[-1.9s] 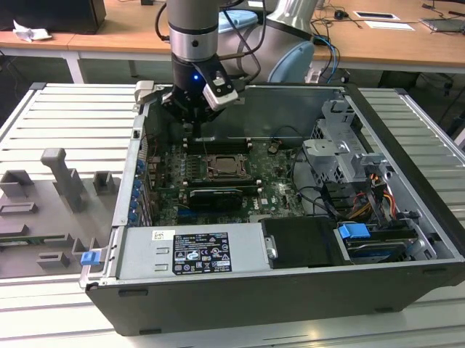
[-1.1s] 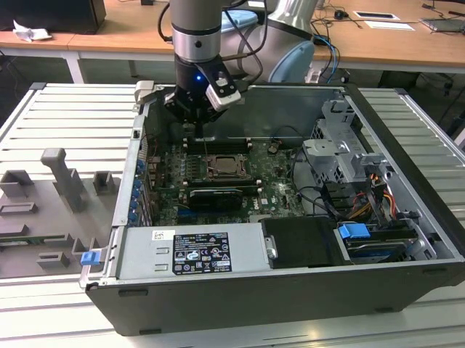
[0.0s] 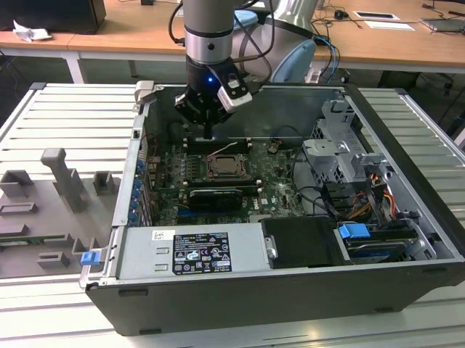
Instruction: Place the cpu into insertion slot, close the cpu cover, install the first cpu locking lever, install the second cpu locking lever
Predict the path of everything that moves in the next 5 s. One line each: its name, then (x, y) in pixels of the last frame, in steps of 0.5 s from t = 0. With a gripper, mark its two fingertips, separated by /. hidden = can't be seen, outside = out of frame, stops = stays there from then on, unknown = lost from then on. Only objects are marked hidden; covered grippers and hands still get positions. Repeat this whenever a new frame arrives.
gripper: (208, 139)/(208, 139) (211, 140)/(211, 140) (213, 138)/(213, 138) (218, 139)/(218, 139) (218, 140)/(218, 140) (219, 142)/(219, 142) (223, 143)/(223, 143) (224, 145)/(224, 145) stops

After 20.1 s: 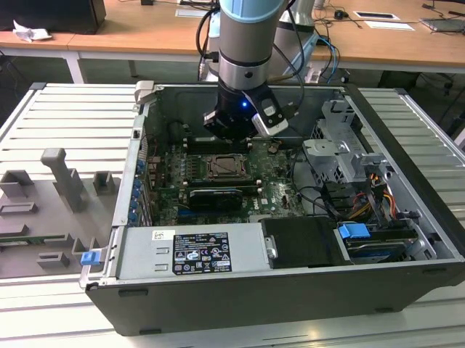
gripper: (235, 151)/(234, 151) (235, 154)/(235, 154) (235, 155)/(235, 155) (236, 156)/(235, 156) (236, 157)/(235, 157) (236, 157)/(236, 157) (236, 158)/(236, 158) stops

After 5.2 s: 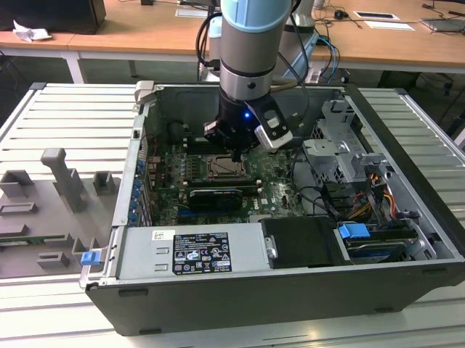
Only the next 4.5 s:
gripper: (237, 161)/(236, 161) (236, 163)/(236, 163) (235, 166)/(235, 166) (234, 167)/(234, 167) (234, 167)/(234, 167) (233, 168)/(233, 168) (233, 168)/(233, 168) (233, 168)/(232, 168) (229, 168)/(229, 168) (223, 171)/(222, 171)

